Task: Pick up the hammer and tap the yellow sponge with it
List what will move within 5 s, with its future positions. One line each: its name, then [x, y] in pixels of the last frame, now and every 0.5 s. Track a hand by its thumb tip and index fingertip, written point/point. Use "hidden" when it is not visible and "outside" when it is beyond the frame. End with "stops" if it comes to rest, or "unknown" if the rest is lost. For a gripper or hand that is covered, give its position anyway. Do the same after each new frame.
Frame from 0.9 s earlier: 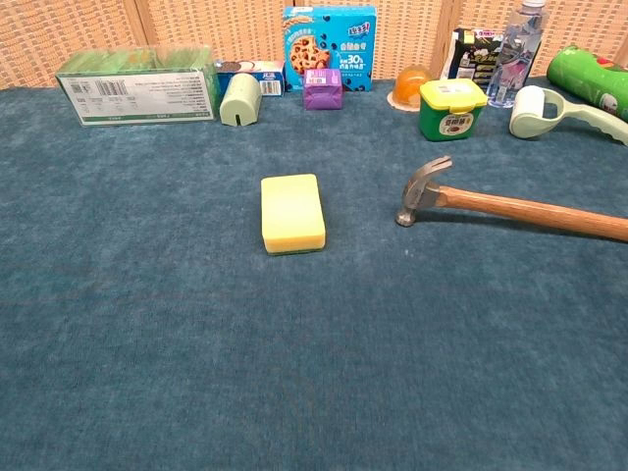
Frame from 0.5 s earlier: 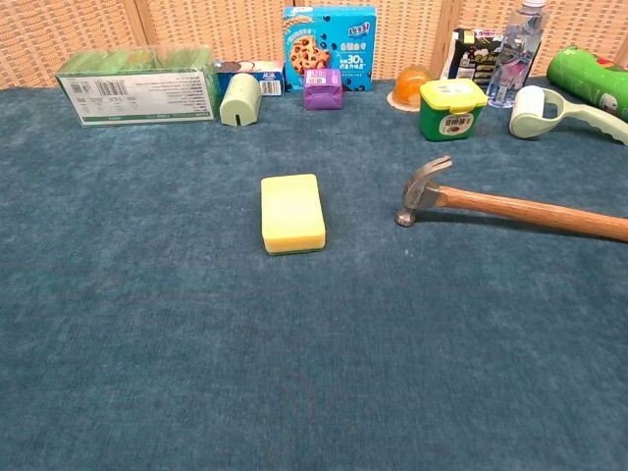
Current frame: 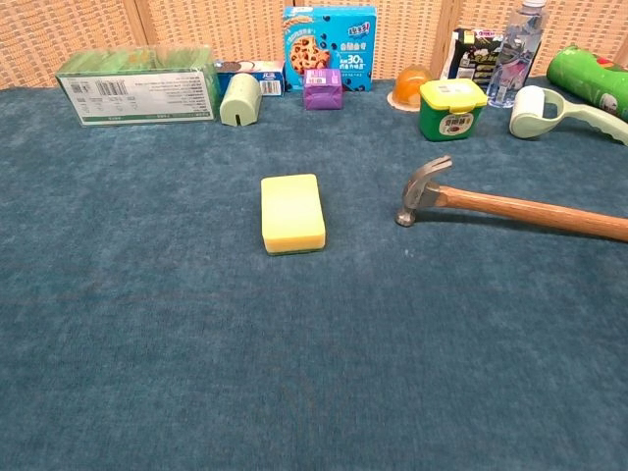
claw hammer with wooden handle: [510, 205] [510, 205] [510, 205] [510, 206] [508, 209] [496, 173] [439, 140] [394, 152] [386, 155] [379, 182] [353, 129]
five-fingered robot hand: outside [588, 208]/[548, 142] [538, 217]/[506, 170] [511, 227]/[493, 195] [479, 224]/[478, 201] [460, 185]/[464, 161] [404, 153]/[411, 122] [367, 169]/[370, 142] [351, 172]/[350, 145] [333, 203]/[327, 178] [329, 149]/[324, 120]

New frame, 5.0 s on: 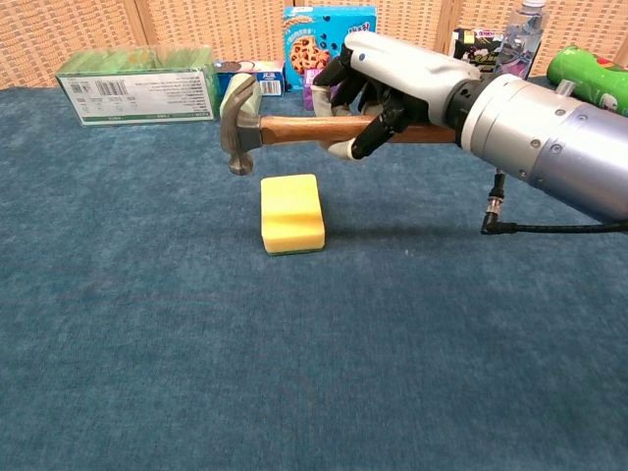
claw hammer with wooden handle: [353, 129] [369, 121] [371, 138] [391, 184] [401, 140] [473, 153] [543, 179] [576, 182] [581, 217] [584, 220] [584, 245]
five-fingered robot hand: [329, 149]/[324, 120] [339, 141]/[337, 112] [343, 158]/[339, 130] [358, 204]/[353, 181] [374, 160]/[369, 132] [444, 171]/[439, 145] [518, 196]/[512, 174] [552, 199]/[546, 177] [549, 215]/[505, 123] [559, 181]/[525, 81] outside

